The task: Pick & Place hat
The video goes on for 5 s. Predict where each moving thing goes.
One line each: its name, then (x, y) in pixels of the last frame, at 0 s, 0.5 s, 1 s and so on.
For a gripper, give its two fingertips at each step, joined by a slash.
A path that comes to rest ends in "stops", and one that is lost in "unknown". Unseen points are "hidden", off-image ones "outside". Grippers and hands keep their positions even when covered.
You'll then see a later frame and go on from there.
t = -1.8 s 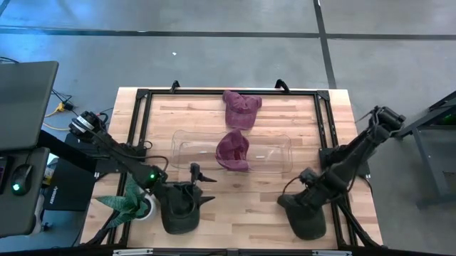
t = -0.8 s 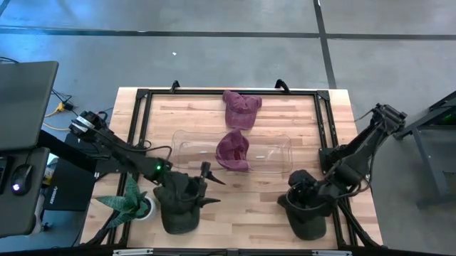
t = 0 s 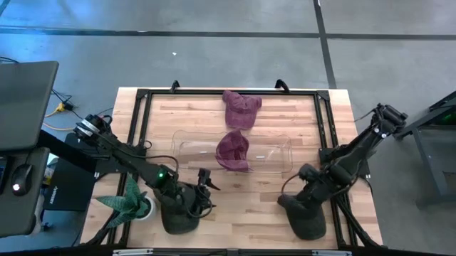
black baseball cap: (304, 216) (301, 221) (277, 211) (253, 202) (249, 202) (251, 206) (253, 209) (237, 199) (226, 196) stops
robot's left gripper: (220, 191)/(216, 205) (220, 191)/(215, 206) (228, 187)/(225, 202) (243, 181)/(240, 197) (254, 202)/(248, 216) (254, 214)/(254, 215) (245, 209)/(245, 209) (226, 198)/(226, 198) (233, 199)/(226, 216) (232, 190)/(231, 210) (229, 190)/(230, 199)
robot's right gripper: (308, 191)/(311, 187) (312, 202)/(317, 198) (280, 194)/(281, 193) (260, 184)/(261, 184) (260, 182)/(260, 182) (261, 187)/(261, 187) (262, 195)/(262, 194) (252, 185)/(252, 185) (241, 184)/(241, 183) (241, 183)/(241, 182) (245, 191)/(245, 190)

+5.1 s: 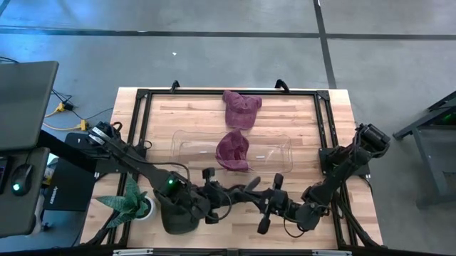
black baseball cap: (228, 196) (223, 215) (221, 219) (221, 220) (223, 223) (225, 225) (225, 227) (226, 230) (225, 228) (220, 219) (216, 210)
robot's left gripper: (230, 191)/(230, 196) (219, 215)/(219, 216) (215, 219)/(215, 219) (215, 219)/(215, 219) (216, 220)/(216, 221) (224, 215)/(213, 226) (227, 210)/(218, 223) (230, 219)/(219, 231) (223, 237)/(219, 241) (216, 228)/(216, 228) (215, 216)/(214, 216)
robot's right gripper: (245, 193)/(245, 192) (243, 221)/(243, 212) (236, 211)/(232, 193) (232, 219)/(222, 205) (237, 231)/(235, 229) (233, 225)/(233, 225) (238, 234)/(238, 234) (239, 235)/(239, 235) (244, 242)/(243, 241) (242, 230)/(236, 215) (236, 228)/(227, 212)

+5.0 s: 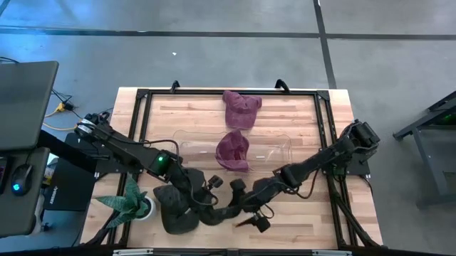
black baseball cap: (216, 210) (221, 211) (229, 216) (232, 220) (231, 219) (195, 191) (197, 141) (189, 150) (181, 158) (173, 156) (170, 154)
robot's left gripper: (215, 216)/(214, 216) (217, 202)/(216, 203) (228, 192)/(218, 205) (234, 199)/(223, 211) (222, 212)/(221, 213) (205, 187)/(205, 187) (200, 145)/(200, 145) (191, 141)/(190, 141) (179, 162)/(179, 162) (165, 162)/(162, 164) (163, 161)/(156, 169)
robot's right gripper: (236, 228)/(227, 212) (230, 225)/(230, 224) (226, 213)/(226, 213) (227, 214)/(227, 214) (237, 231)/(235, 227) (251, 245)/(246, 235) (249, 241)/(244, 232) stops

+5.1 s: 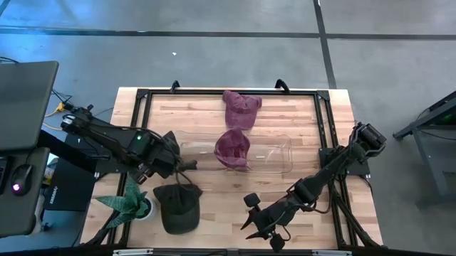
robot's left gripper: (163, 161)/(155, 169) (153, 167)/(149, 171) (155, 157)/(151, 161) (158, 137)/(154, 141) (150, 152)/(146, 161) (153, 153)/(150, 164) (156, 145)/(156, 146) (151, 146)/(151, 146) (182, 140)/(182, 140) (216, 100)/(217, 100) (220, 106)/(220, 106)
robot's right gripper: (246, 238)/(242, 230) (246, 238)/(242, 230) (246, 238)/(242, 230) (246, 238)/(242, 230) (246, 238)/(241, 230) (244, 236)/(239, 228) (242, 233)/(238, 225) (243, 234)/(238, 226) (237, 216)/(235, 207) (251, 107)/(256, 102) (253, 98)/(259, 93)

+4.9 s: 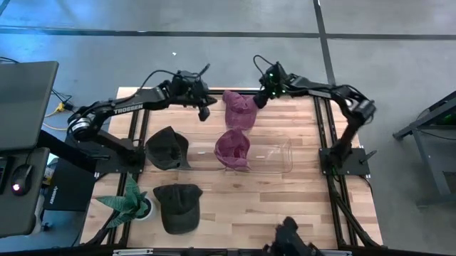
purple baseball cap: (242, 110) (242, 110) (268, 107) (271, 159) (263, 187) (268, 214) (264, 224) (260, 229) stops
robot's left gripper: (217, 102)/(217, 102) (224, 112)/(224, 112) (227, 111)/(227, 111) (240, 130)/(240, 130) (237, 166)/(237, 166) (235, 178)/(235, 178) (234, 184)/(234, 184) stops
robot's right gripper: (255, 98)/(261, 93) (252, 105)/(253, 103) (266, 97)/(266, 96) (272, 146)/(272, 145) (278, 186)/(278, 185) (280, 203)/(279, 203) (281, 222)/(280, 216) (272, 203)/(272, 194) (269, 219)/(268, 209) (303, 163)/(306, 159) (295, 152)/(295, 152)

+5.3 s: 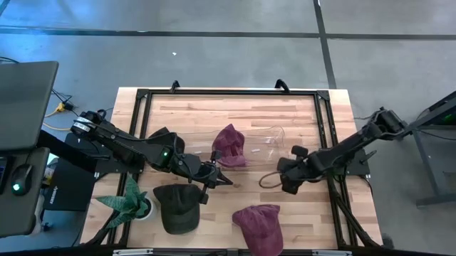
purple baseball cap: (260, 229) (260, 229) (260, 229) (264, 217) (263, 204) (261, 206) (253, 209) (237, 211) (244, 212) (249, 213) (244, 215)
robot's left gripper: (232, 184)/(232, 184) (232, 184)/(232, 184) (233, 184)/(233, 184) (234, 185)/(234, 185) (245, 185)/(242, 195) (260, 190)/(255, 204) (252, 207)/(248, 211) (249, 210)/(249, 210) stops
robot's right gripper: (285, 168)/(285, 168) (273, 205)/(273, 200) (267, 217)/(267, 209) (270, 205)/(269, 203) (268, 199)/(268, 198) (267, 204)/(267, 202) (269, 210)/(269, 208) (279, 225)/(275, 214) (262, 211)/(256, 198) (276, 228)/(267, 219) (262, 224)/(258, 216)

